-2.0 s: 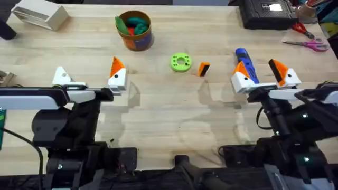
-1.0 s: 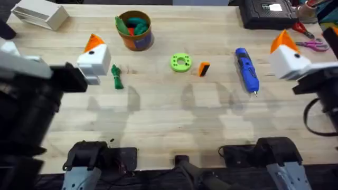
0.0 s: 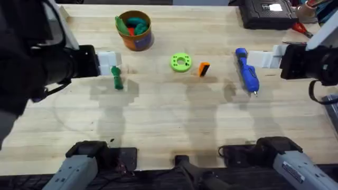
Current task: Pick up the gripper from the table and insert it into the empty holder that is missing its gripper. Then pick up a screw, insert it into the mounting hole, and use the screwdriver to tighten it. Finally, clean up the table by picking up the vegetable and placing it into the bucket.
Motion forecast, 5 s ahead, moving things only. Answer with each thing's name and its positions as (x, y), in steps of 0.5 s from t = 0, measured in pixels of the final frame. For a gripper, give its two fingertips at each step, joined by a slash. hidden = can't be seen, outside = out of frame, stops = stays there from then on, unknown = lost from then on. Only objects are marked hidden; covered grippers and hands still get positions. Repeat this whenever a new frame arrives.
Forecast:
left gripper: (54, 63)/(119, 60) (76, 66)/(126, 66) (94, 68)/(130, 71) (101, 69)/(124, 72) (107, 69)/(118, 74) (93, 68)/(117, 70) (73, 65)/(117, 65) (53, 62)/(117, 60) (50, 59)/(115, 57) (50, 62)/(116, 59) (47, 66)/(114, 62)

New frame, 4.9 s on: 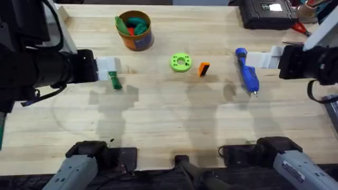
left gripper: (49, 68)/(116, 64) (38, 61)/(107, 51) (52, 58)/(110, 47) (62, 55)/(121, 51) (93, 60)/(144, 75) (125, 67)/(165, 100) (129, 71)/(167, 106) (134, 75)/(168, 112) (137, 78)/(170, 117) stops

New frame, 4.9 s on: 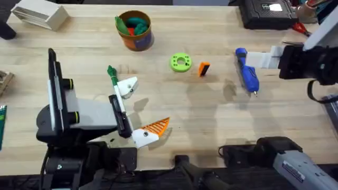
right gripper: (247, 61)/(290, 61) (247, 61)/(290, 61) (248, 60)/(291, 60) (248, 58)/(292, 58) (249, 55)/(293, 55) (250, 53)/(293, 53) (245, 58)/(288, 58) (235, 68)/(275, 67) (222, 70)/(259, 68) (202, 68)/(237, 67) (196, 66)/(229, 64)

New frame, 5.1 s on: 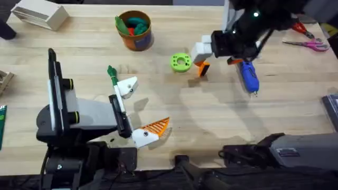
orange gripper finger with black pad: (204, 69) (204, 69) (204, 69) (204, 69) (203, 70) (207, 58) (200, 45) (176, 55) (164, 60) (166, 76) (165, 95)
right gripper: (195, 65)/(228, 64) (190, 69)/(221, 67) (189, 69)/(217, 68) (194, 68)/(214, 68) (199, 68)/(210, 69) (205, 56)/(212, 59) (199, 44)/(206, 48) (176, 55)/(181, 60) (172, 61)/(175, 67) (176, 76)/(178, 81) (176, 93)/(178, 98)

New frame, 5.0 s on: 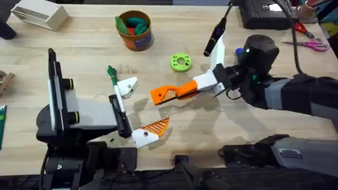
orange gripper finger with black pad: (165, 95) (155, 95) (149, 94) (147, 91) (146, 89) (141, 88) (137, 87) (135, 87) (136, 87) stops
left gripper: (137, 78)/(170, 117) (137, 78)/(170, 117) (137, 78)/(169, 117) (137, 78)/(169, 117) (137, 78)/(169, 116) (136, 77)/(169, 116) (136, 77)/(169, 115) (135, 77)/(168, 114) (143, 80)/(169, 115) (156, 85)/(169, 116) (156, 85)/(169, 116)
right gripper: (176, 93)/(178, 98) (166, 92)/(169, 97) (160, 91)/(162, 96) (158, 89)/(160, 94) (156, 88)/(158, 93) (152, 87)/(154, 92) (147, 86)/(149, 91) (144, 85)/(147, 90) (147, 80)/(152, 88) (153, 72)/(160, 84) (178, 55)/(196, 60)

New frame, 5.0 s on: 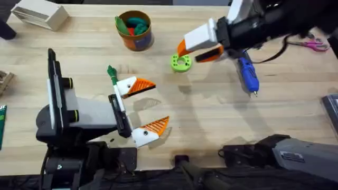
right gripper: (178, 55)/(196, 60) (189, 50)/(213, 42) (183, 58)/(203, 47) (181, 63)/(199, 53) (180, 67)/(195, 59) (181, 69)/(191, 63) (183, 67)/(189, 64) (184, 66)/(187, 64) (180, 54)/(183, 53) (173, 35)/(176, 33) (145, 57)/(148, 55)

